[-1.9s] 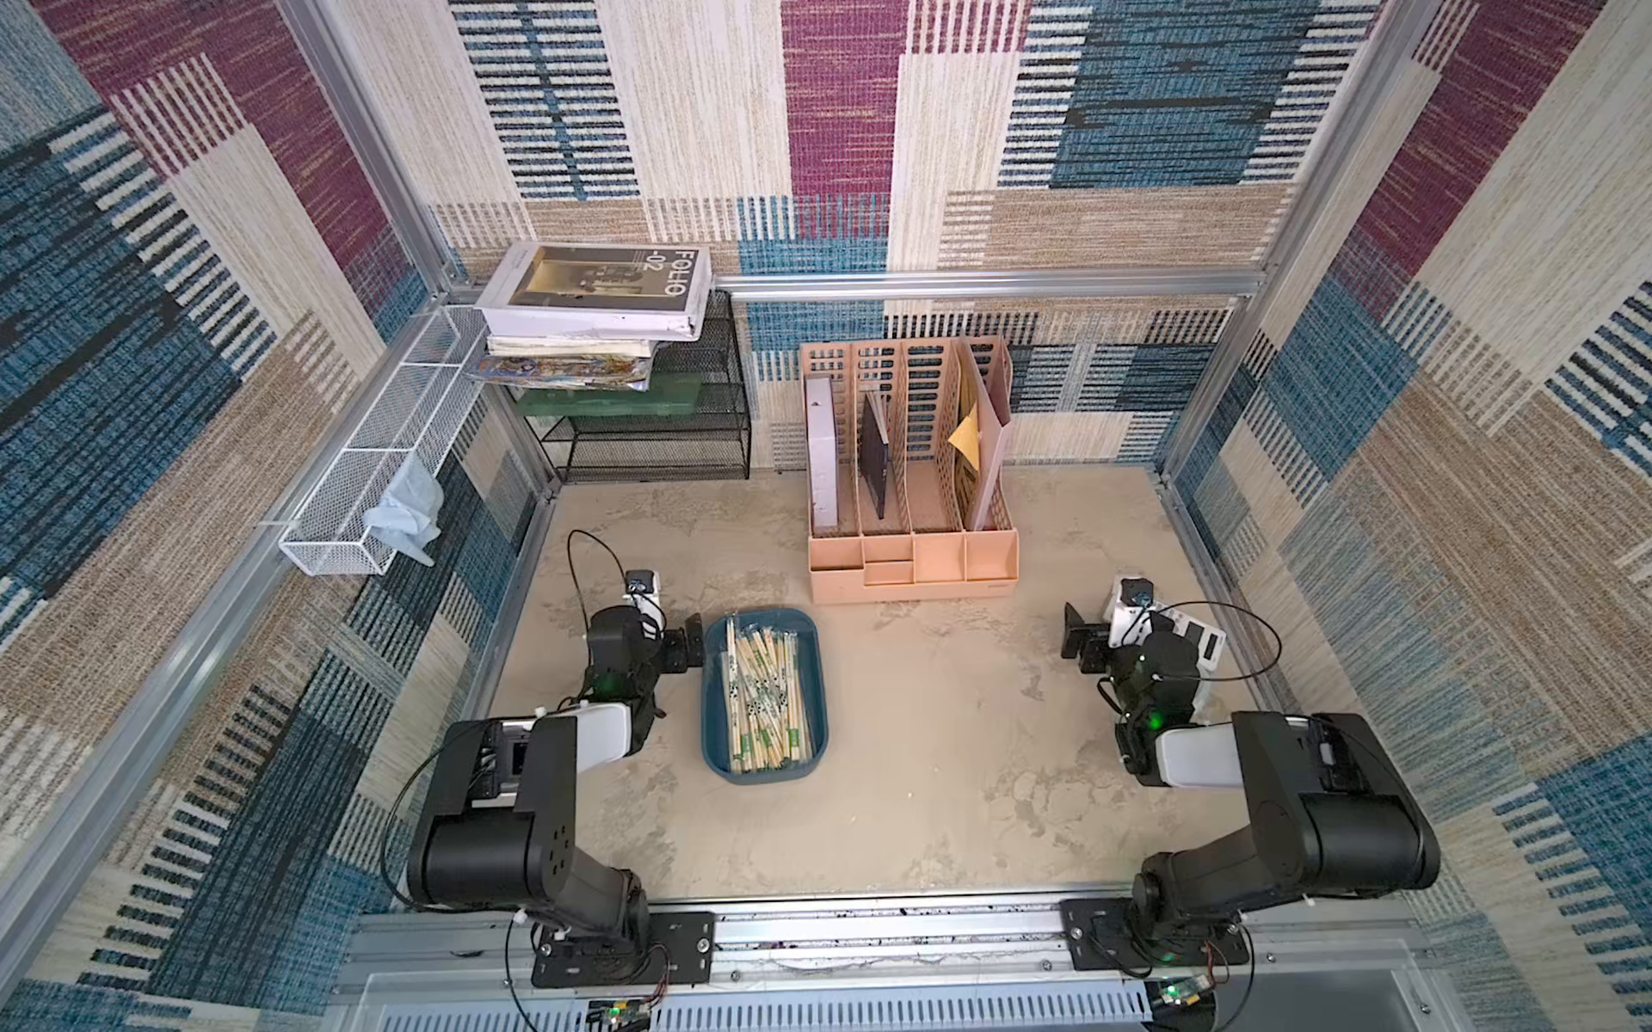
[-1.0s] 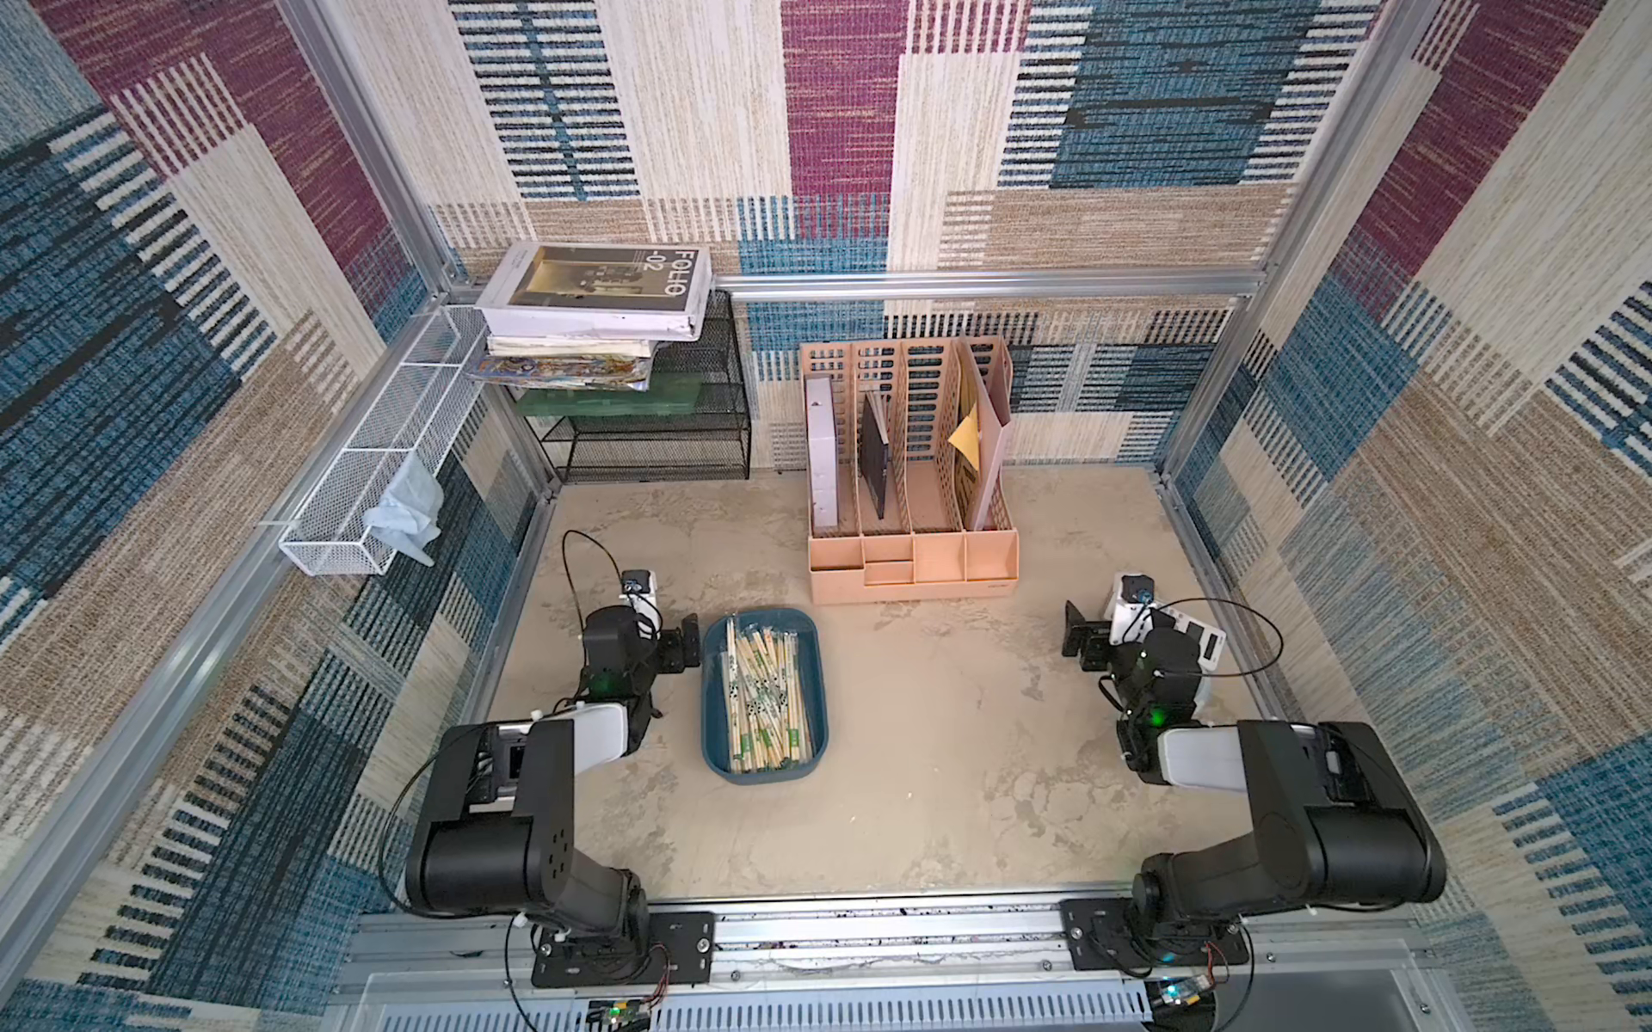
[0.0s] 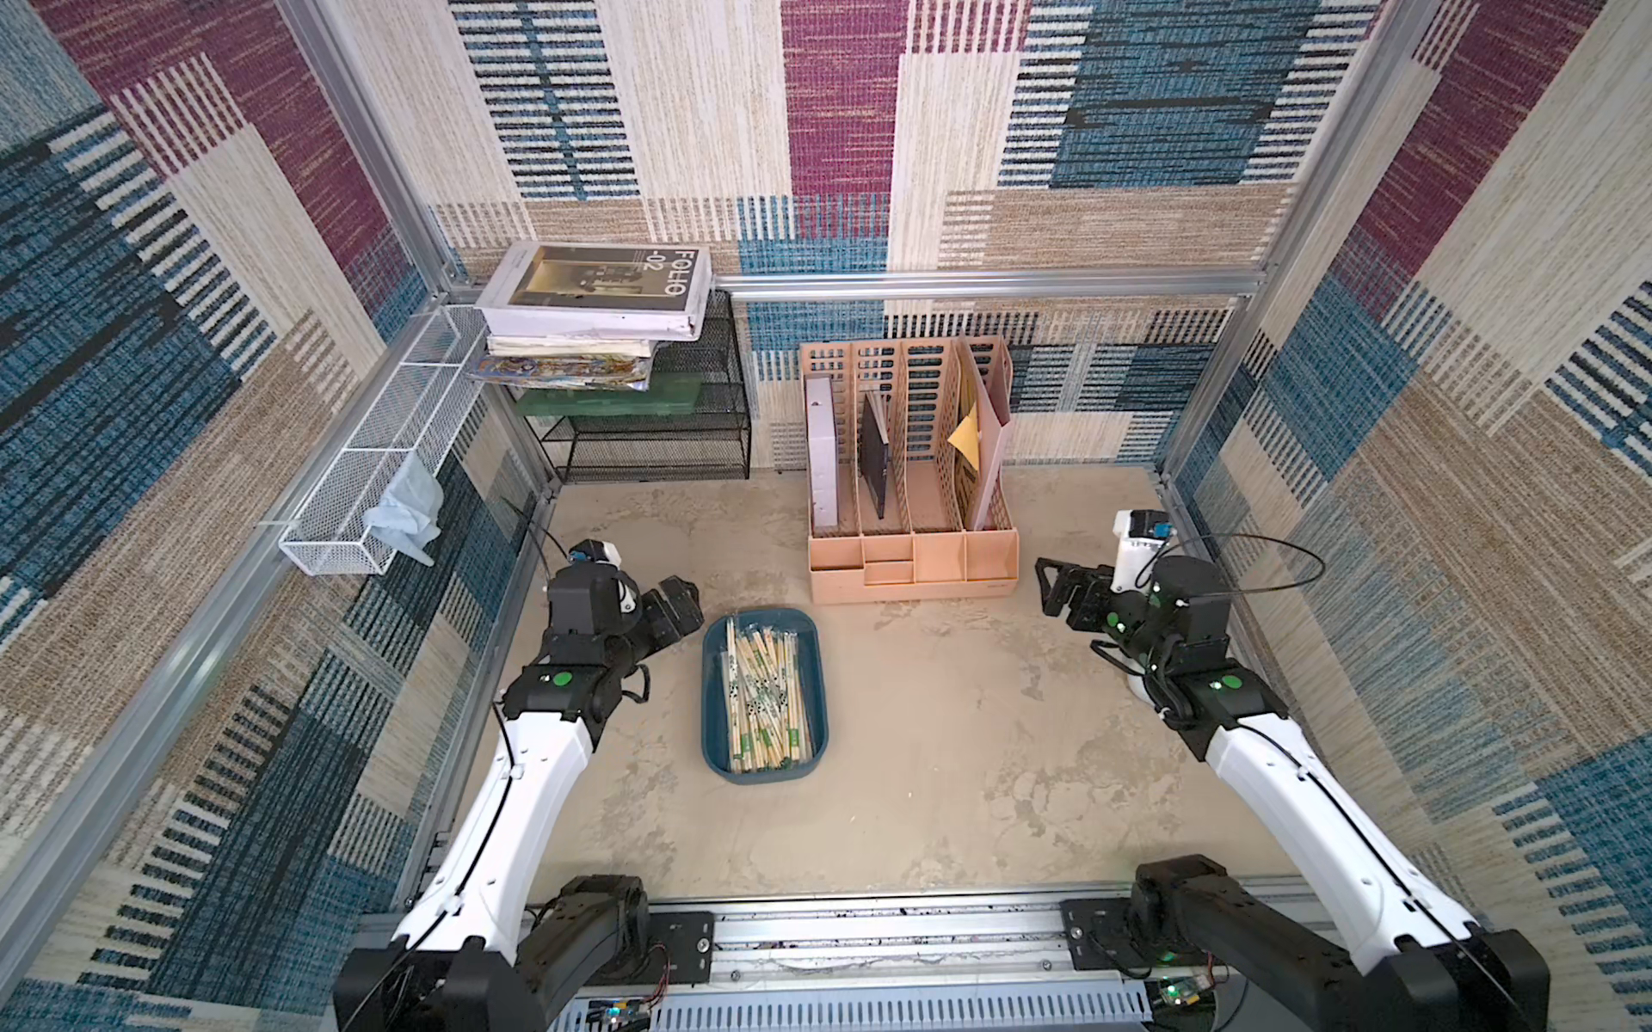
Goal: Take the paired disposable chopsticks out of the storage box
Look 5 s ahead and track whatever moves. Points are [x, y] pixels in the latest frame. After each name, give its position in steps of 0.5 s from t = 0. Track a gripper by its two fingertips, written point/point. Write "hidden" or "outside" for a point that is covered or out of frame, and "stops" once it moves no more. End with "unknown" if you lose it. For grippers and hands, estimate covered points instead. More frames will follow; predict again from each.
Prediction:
teal storage box: [764, 694] [764, 694] [766, 694] [790, 692] [869, 695] [901, 697] stops
wrapped chopstick pair: [754, 694] [754, 694] [756, 694] [780, 692] [857, 693] [888, 694] stops
wrapped chopstick pair: [769, 694] [769, 694] [771, 694] [795, 692] [873, 695] [903, 697] stops
wrapped chopstick pair: [774, 691] [774, 691] [777, 691] [800, 690] [876, 693] [906, 694] stops
wrapped chopstick pair: [756, 699] [756, 699] [758, 699] [782, 697] [860, 699] [891, 699] stops
wrapped chopstick pair: [749, 702] [749, 702] [751, 701] [775, 699] [854, 701] [885, 702] stops
wrapped chopstick pair: [746, 694] [746, 694] [748, 694] [772, 692] [851, 695] [883, 697] stops
robot's left gripper: [638, 620]/[695, 590] [665, 664]/[724, 631] [678, 686]/[732, 652] [739, 675]/[789, 648] [824, 681]/[878, 665] [802, 657]/[861, 638] [696, 678]/[756, 644] [696, 689]/[754, 655] [703, 689]/[761, 655] [704, 688]/[762, 654] [710, 674]/[768, 643]
robot's right gripper: [1039, 562]/[1097, 569] [881, 607]/[938, 592] [861, 620]/[920, 609] [927, 618]/[986, 618] [954, 629]/[1014, 633] [919, 639]/[982, 637] [868, 663]/[913, 656] [856, 674]/[885, 669] [856, 683]/[881, 678] [860, 683]/[872, 681] [873, 661]/[876, 660]

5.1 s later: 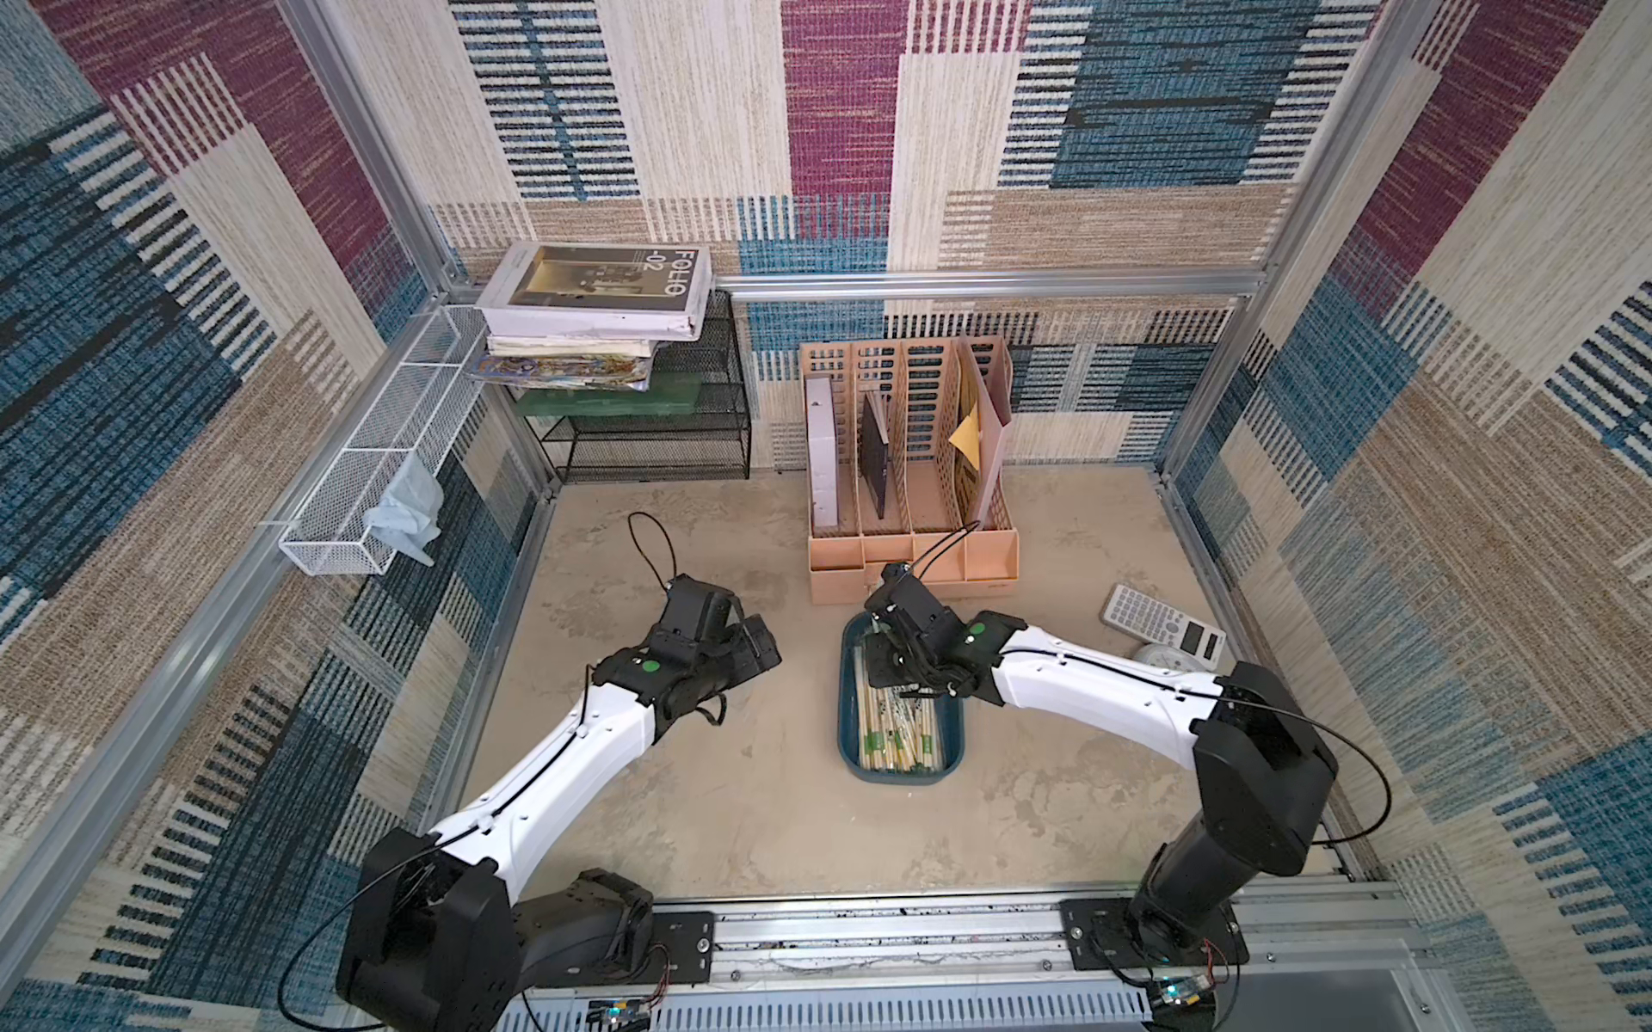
wrapped chopstick pair: [888, 679] [941, 662] [989, 682] [989, 695] stops
robot's left gripper: [713, 671]/[772, 641] [765, 657]/[827, 638] [790, 656]/[852, 641] [792, 658]/[855, 644] [792, 657]/[854, 644] [786, 663]/[849, 650] [752, 669]/[816, 652] stops
robot's right gripper: [877, 655]/[881, 654] [953, 628]/[957, 628] [1003, 676]/[1007, 676] [981, 680]/[996, 680] [960, 674]/[990, 673] [959, 656]/[990, 656] [899, 663]/[920, 660] [891, 678]/[906, 676] [888, 681]/[901, 679] [890, 675]/[894, 674] [885, 652]/[889, 651]

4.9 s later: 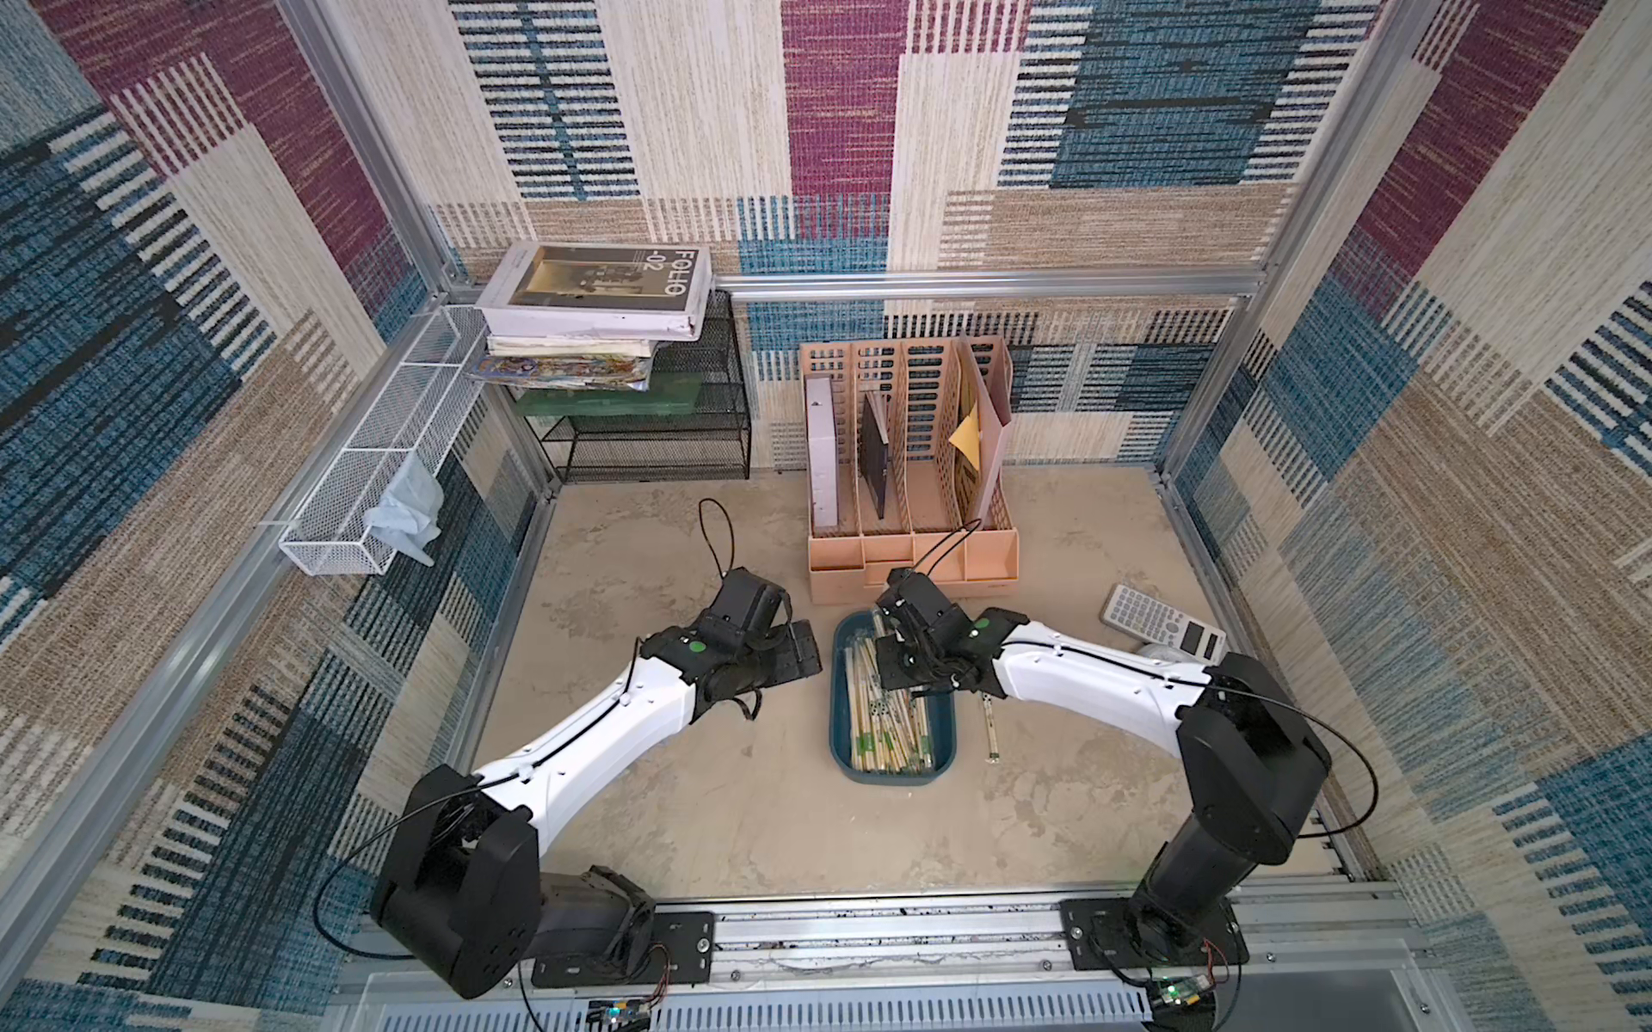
wrapped chopstick pair: [893, 679] [907, 656] [940, 664] [978, 684] [1002, 697] stops
wrapped chopstick pair: [896, 676] [908, 652] [942, 660] [984, 680] [1010, 694] [1020, 692] stops
robot's left gripper: [753, 669]/[815, 650] [771, 664]/[830, 642] [814, 665]/[873, 645] [831, 666]/[892, 648] [830, 665]/[891, 649] [829, 665]/[891, 649] [819, 664]/[882, 649] [818, 664]/[881, 650] [800, 666]/[863, 649] [747, 670]/[806, 643] [739, 674]/[798, 646]
robot's right gripper: [888, 661]/[892, 660] [892, 625]/[895, 625] [972, 639]/[976, 640] [1018, 679]/[1022, 679] [1006, 676]/[1009, 676] [990, 661]/[1014, 659] [990, 636]/[1015, 635] [1012, 684]/[1035, 685] [968, 640]/[990, 640] [870, 672]/[888, 668] [864, 689]/[881, 684]

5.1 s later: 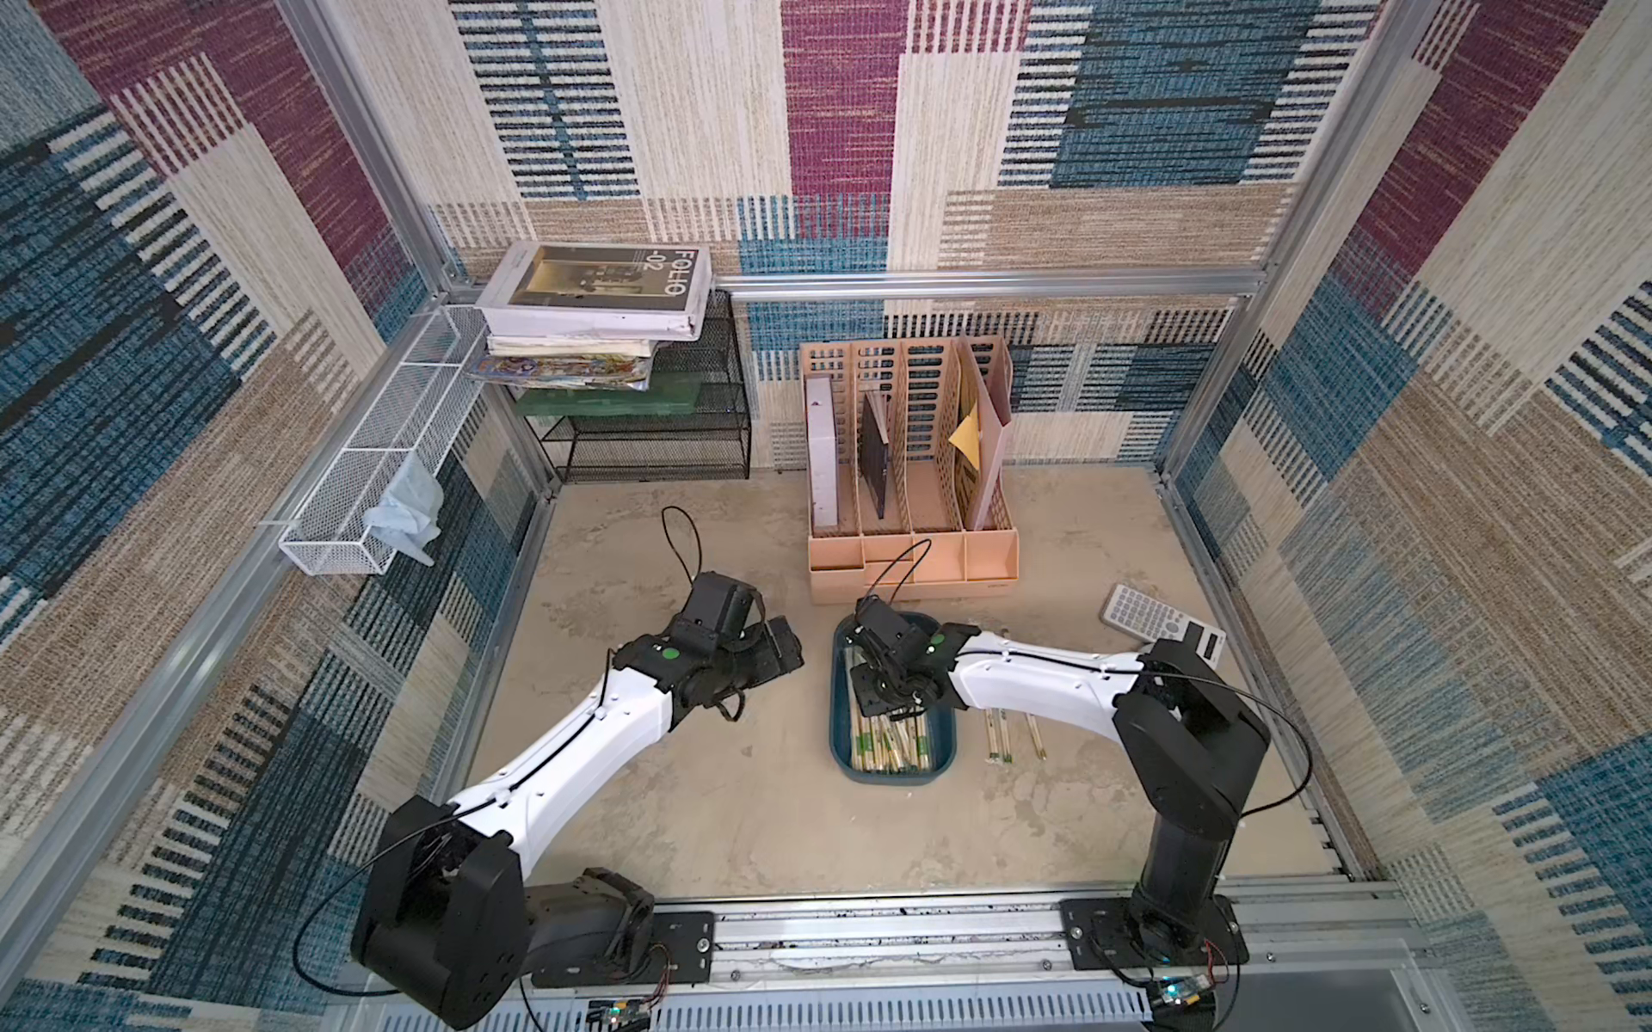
wrapped chopstick pair: [883, 699] [883, 699] [881, 695] [905, 674] [991, 673] [1005, 695] stops
robot's left gripper: [739, 674]/[798, 646] [743, 676]/[801, 648] [746, 677]/[804, 649] [760, 670]/[818, 645] [820, 669]/[881, 652] [827, 669]/[889, 653] [826, 669]/[888, 652] [818, 667]/[881, 652] [790, 670]/[854, 654] [746, 677]/[807, 653] [745, 680]/[805, 655]
robot's right gripper: [866, 690]/[883, 685] [869, 691]/[885, 686] [871, 683]/[875, 681] [890, 653]/[894, 652] [990, 652]/[994, 652] [1014, 681]/[1019, 681] [1004, 683]/[1013, 682] [990, 656]/[1017, 655] [917, 655]/[941, 652] [871, 682]/[890, 677] [866, 687]/[883, 682]

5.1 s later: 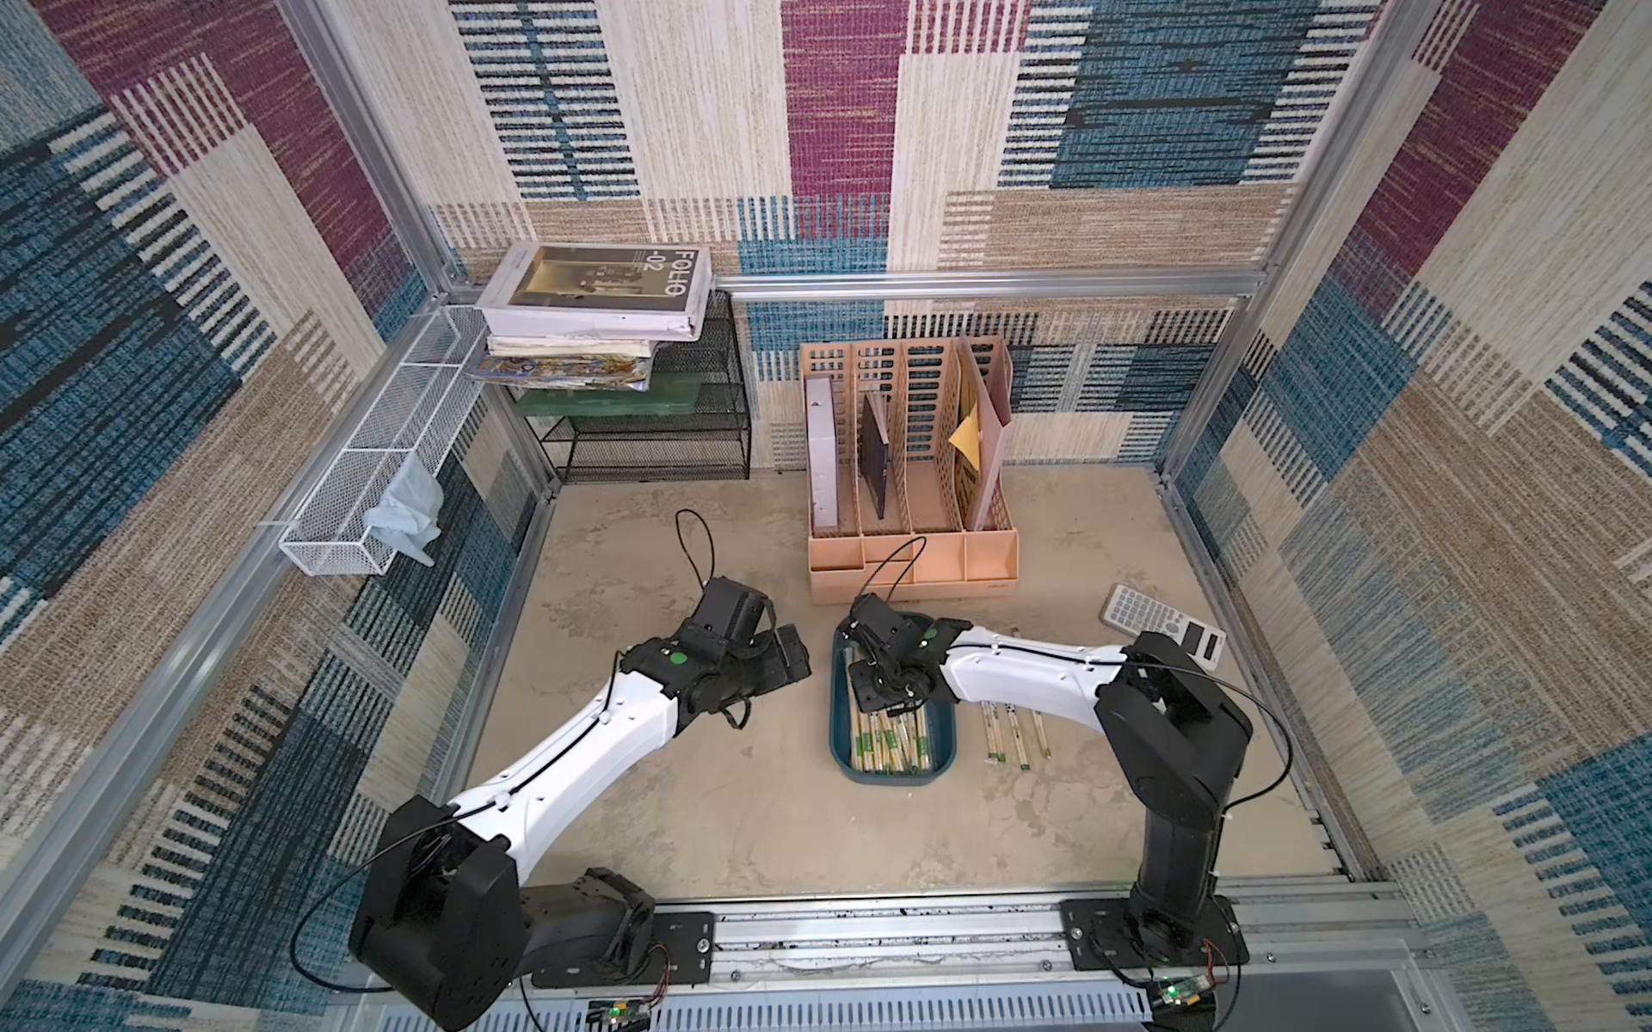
wrapped chopstick pair: [878, 702] [878, 702] [878, 702] [878, 702] [887, 693] [902, 677] [924, 677] [955, 698] [965, 712] stops
robot's left gripper: [745, 680]/[806, 655] [748, 680]/[808, 655] [750, 677]/[809, 652] [750, 678]/[810, 653] [752, 679]/[811, 654] [759, 677]/[818, 652] [791, 668]/[851, 646] [803, 667]/[864, 648] [805, 669]/[865, 649] [800, 670]/[860, 651] [774, 670]/[837, 650]
robot's right gripper: [865, 687]/[882, 682] [871, 681]/[878, 679] [870, 671]/[883, 668] [866, 683]/[880, 679] [870, 678]/[876, 676] [877, 654]/[881, 653] [936, 624]/[940, 624] [969, 668]/[973, 668] [955, 678]/[976, 676] [919, 649]/[940, 646] [884, 674]/[899, 671]

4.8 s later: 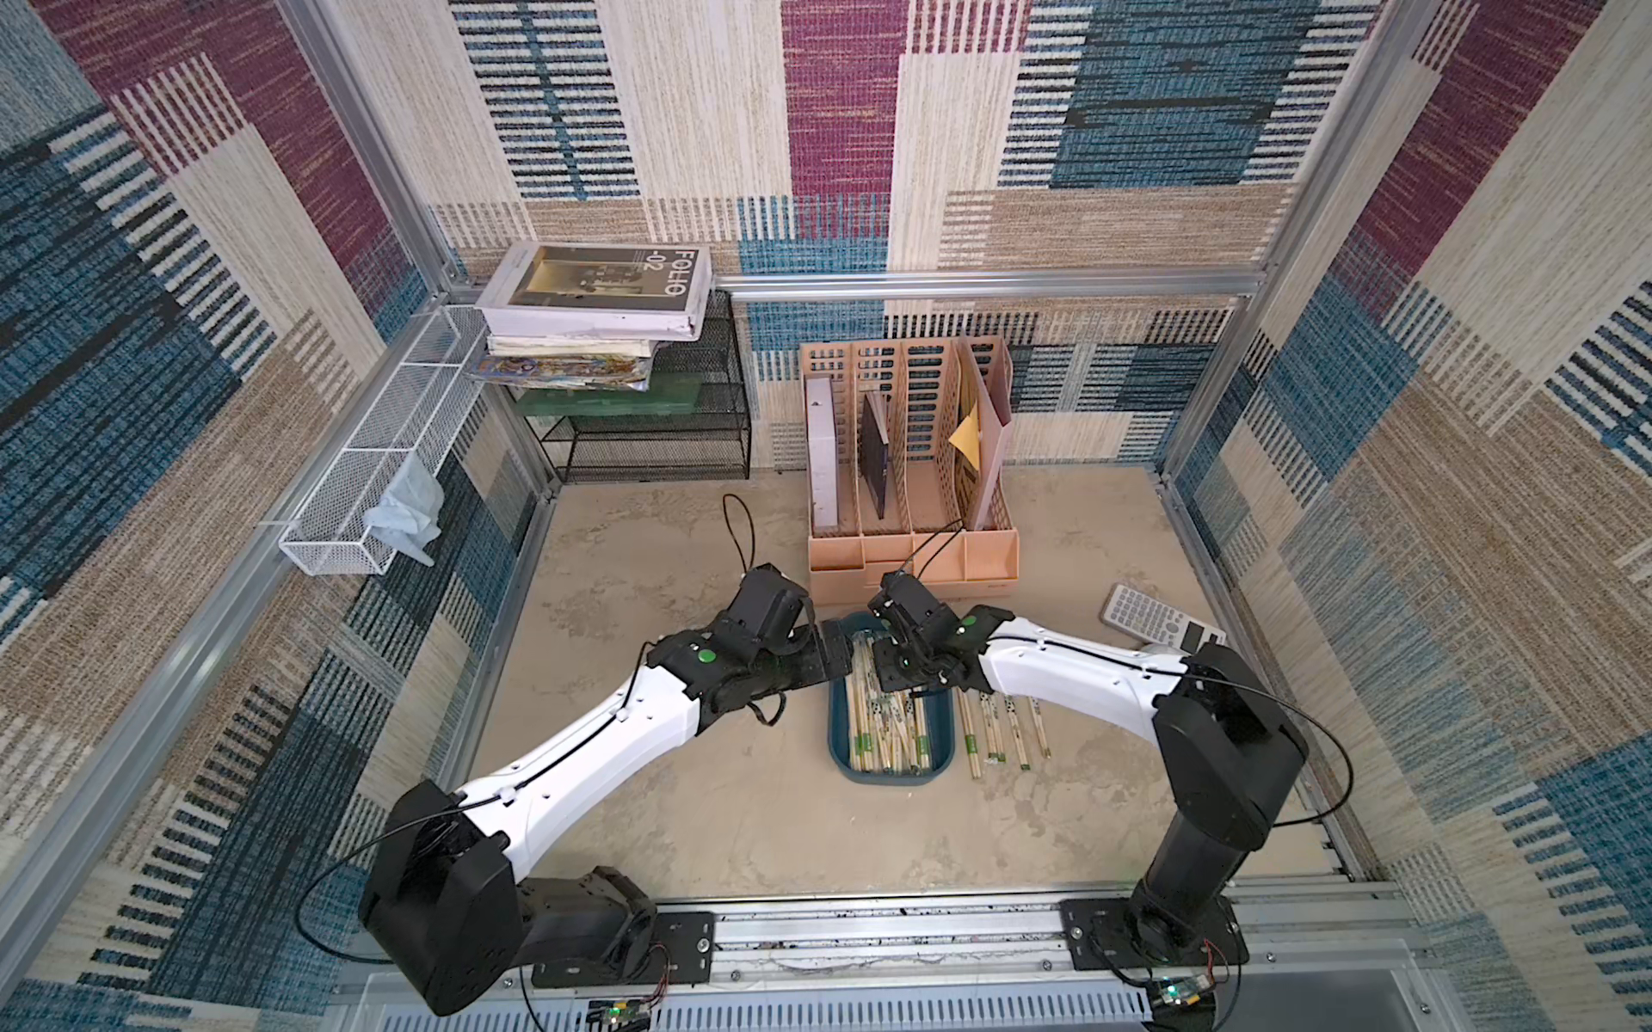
wrapped chopstick pair: [875, 697] [875, 697] [875, 697] [875, 697] [877, 693] [888, 676] [934, 663] [1010, 671] [1050, 683] stops
robot's left gripper: [788, 667]/[850, 649] [767, 670]/[829, 649] [766, 670]/[828, 649] [765, 671]/[828, 650] [766, 673]/[828, 651] [770, 673]/[831, 652] [813, 687]/[871, 665] [853, 679]/[913, 661] [846, 676]/[907, 660] [845, 677]/[907, 661] [828, 676]/[891, 660]
robot's right gripper: [883, 665]/[901, 661] [883, 681]/[895, 678] [873, 680]/[886, 676] [870, 688]/[883, 684] [875, 685]/[879, 683] [882, 660]/[886, 659] [920, 639]/[924, 638] [1005, 654]/[1010, 655] [1056, 666]/[1061, 666] [1044, 670]/[1062, 669] [1017, 630]/[1041, 630]

